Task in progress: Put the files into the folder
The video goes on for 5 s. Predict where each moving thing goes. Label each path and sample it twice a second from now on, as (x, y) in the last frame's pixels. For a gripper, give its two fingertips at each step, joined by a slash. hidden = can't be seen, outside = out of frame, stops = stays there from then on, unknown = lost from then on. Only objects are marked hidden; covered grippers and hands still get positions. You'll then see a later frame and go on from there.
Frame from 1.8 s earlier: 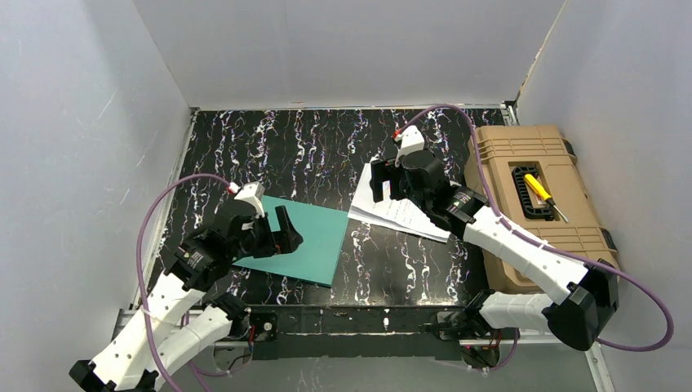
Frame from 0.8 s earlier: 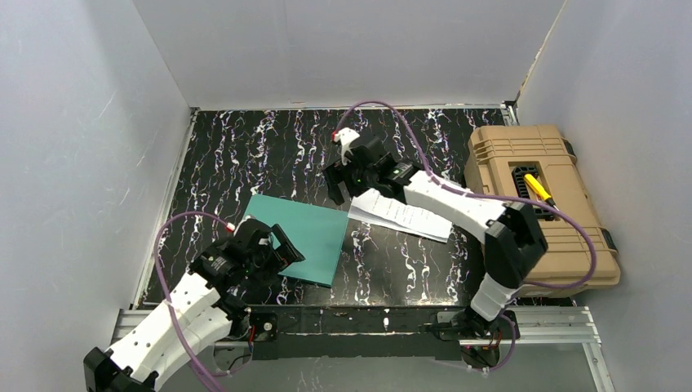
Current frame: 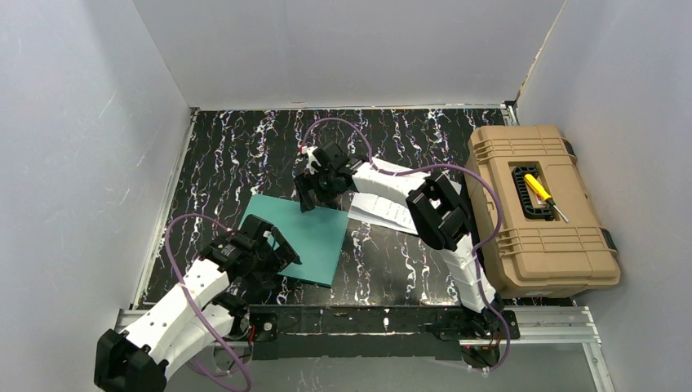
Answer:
teal folder: (291, 238) (291, 239) (295, 239) (307, 235) (316, 231) (320, 230) (322, 233) (323, 235) (324, 235) (325, 235) (332, 232)
white printed sheet: (404, 199) (405, 199) (408, 198) (409, 198) (412, 199) (416, 199) (418, 199) (419, 199) (422, 185) (425, 168) (428, 163)
white printed sheet: (402, 204) (403, 204) (406, 203) (409, 202) (412, 203) (415, 203) (417, 203) (418, 204) (420, 190) (422, 173) (423, 170)
robot's left gripper: (274, 284)/(299, 261) (274, 280)/(298, 257) (272, 275)/(296, 253) (274, 256)/(300, 239) (276, 230)/(303, 216) (282, 230)/(310, 217) (276, 251)/(304, 237) (280, 259)/(308, 244) (281, 263)/(309, 249) (281, 265)/(309, 250) (291, 268)/(319, 256)
robot's right gripper: (302, 209)/(323, 199) (301, 212)/(321, 201) (311, 221)/(331, 211) (330, 232)/(351, 223) (336, 245)/(359, 236) (341, 261)/(365, 254) (369, 253)/(397, 248) (388, 254)/(417, 249) (390, 225)/(419, 225) (390, 189)/(417, 192) (387, 193)/(414, 196)

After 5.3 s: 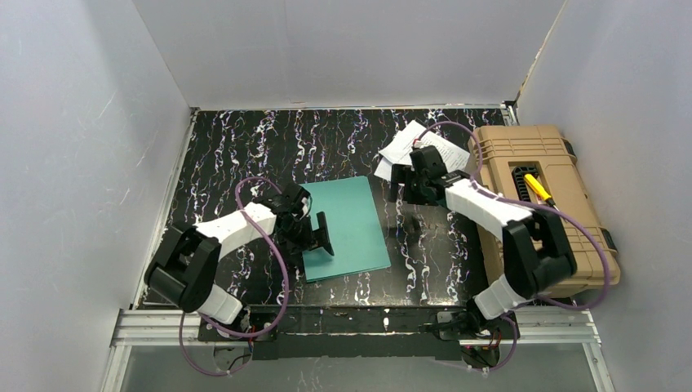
robot's left gripper: (305, 264)/(333, 253) (313, 261)/(341, 250) (307, 267)/(329, 254) (312, 265)/(323, 256) (312, 265)/(318, 259) (309, 265)/(313, 261) stops
robot's right gripper: (390, 198)/(417, 201) (392, 200)/(419, 203) (383, 212)/(410, 212) (376, 217)/(401, 216) (367, 226)/(392, 224) (361, 230)/(387, 228) (360, 231)/(386, 229) (364, 236)/(390, 233) (366, 238)/(392, 236) (363, 240)/(387, 240) (367, 240)/(384, 243)

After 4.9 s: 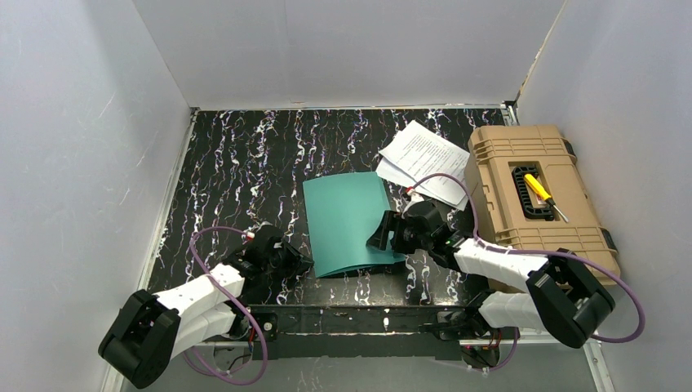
teal folder: (350, 223) (352, 218) (354, 214) (356, 206) (354, 206) (353, 208) (356, 207) (365, 206) (360, 212) (351, 217) (343, 222)
robot's left gripper: (310, 264)/(311, 262) (310, 263)/(311, 262) (296, 268)/(305, 259) (282, 248)/(309, 233) (295, 206)/(325, 191) (308, 193)/(339, 178) (320, 193)/(329, 190) (320, 197)/(321, 196) (315, 203)/(316, 203) (303, 204)/(305, 203) (270, 211)/(292, 209)
robot's right gripper: (367, 241)/(385, 244) (369, 233)/(377, 234) (378, 233)/(378, 233) (369, 216)/(369, 216) (363, 221)/(363, 221) (354, 226)/(354, 226) (342, 227)/(342, 227) (329, 234)/(337, 228) (315, 245)/(345, 223) (351, 233)/(383, 218) (350, 228)/(379, 218)

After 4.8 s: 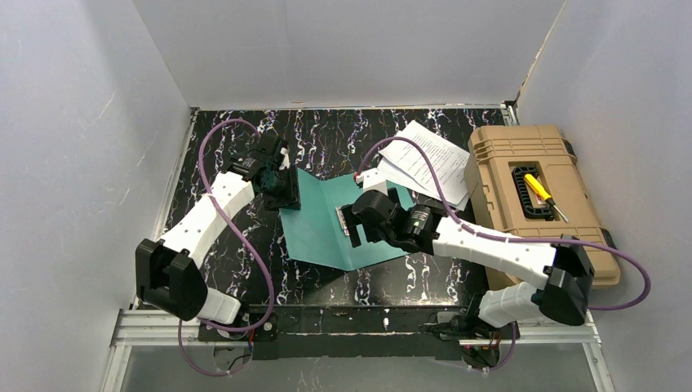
teal folder: (346, 219) (340, 226) (338, 229) (340, 229) (345, 229) (351, 230) stops
robot's left gripper: (285, 209)/(299, 206) (246, 212)/(279, 210) (238, 215)/(274, 213) (247, 223)/(282, 220) (248, 223)/(283, 220) stops
robot's right gripper: (353, 231)/(384, 219) (344, 229)/(371, 221) (336, 222)/(357, 216) (342, 220)/(353, 217) (350, 220)/(357, 218) (355, 223)/(363, 222) (349, 208)/(371, 204) (362, 178)/(390, 169) (380, 174)/(402, 166) (387, 166)/(403, 159) (396, 160)/(404, 157)

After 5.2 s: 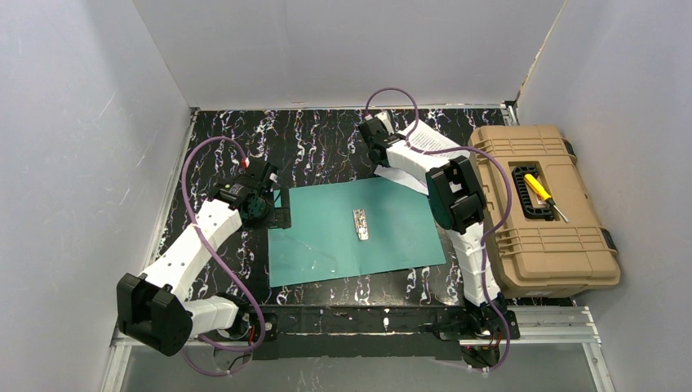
white printed sheet: (429, 161) (426, 162) (417, 172) (387, 182) (358, 187) (331, 206) (317, 239) (317, 229) (308, 239) stops
robot's left gripper: (249, 228)/(283, 225) (248, 228)/(283, 225) (247, 228)/(282, 224) (254, 226)/(289, 221) (282, 229)/(306, 212) (290, 223)/(295, 195) (291, 219)/(287, 189) (292, 234)/(290, 202) (292, 244)/(292, 210) (292, 236)/(291, 211) (291, 223)/(291, 222)
robot's right gripper: (399, 159)/(402, 158) (398, 166)/(398, 166) (386, 162)/(386, 162) (366, 179)/(366, 179) (366, 197)/(366, 197) (357, 211)/(357, 211) (360, 225)/(360, 225) (356, 216)/(356, 216) (346, 217)/(346, 217) (346, 234)/(346, 234) (358, 239)/(357, 234)

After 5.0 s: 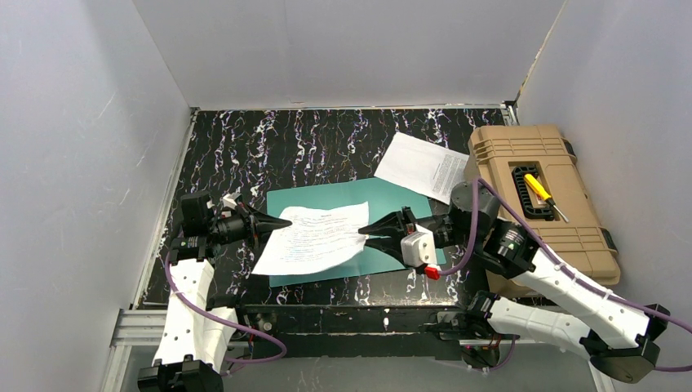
white printed sheet: (311, 238) (301, 241) (281, 214) (290, 197) (291, 183) (297, 181) (308, 183) (314, 187) (321, 177) (320, 168) (326, 163)
robot's left gripper: (291, 223)/(291, 222) (286, 204)/(286, 203) (281, 190)/(282, 189) (279, 175)/(279, 175) (274, 161)/(274, 161) (268, 159)/(267, 159) (268, 162)/(267, 162) (271, 167)/(270, 167) (278, 173)/(274, 176) (261, 201)/(278, 187) (255, 243)/(276, 219)
robot's right gripper: (360, 242)/(358, 231) (367, 247)/(368, 213) (348, 230)/(363, 202) (331, 219)/(350, 200) (320, 205)/(335, 189) (316, 204)/(322, 183) (329, 206)/(326, 183) (330, 197)/(330, 195) (333, 188)/(333, 188) (331, 170)/(331, 170) (333, 165)/(333, 165)

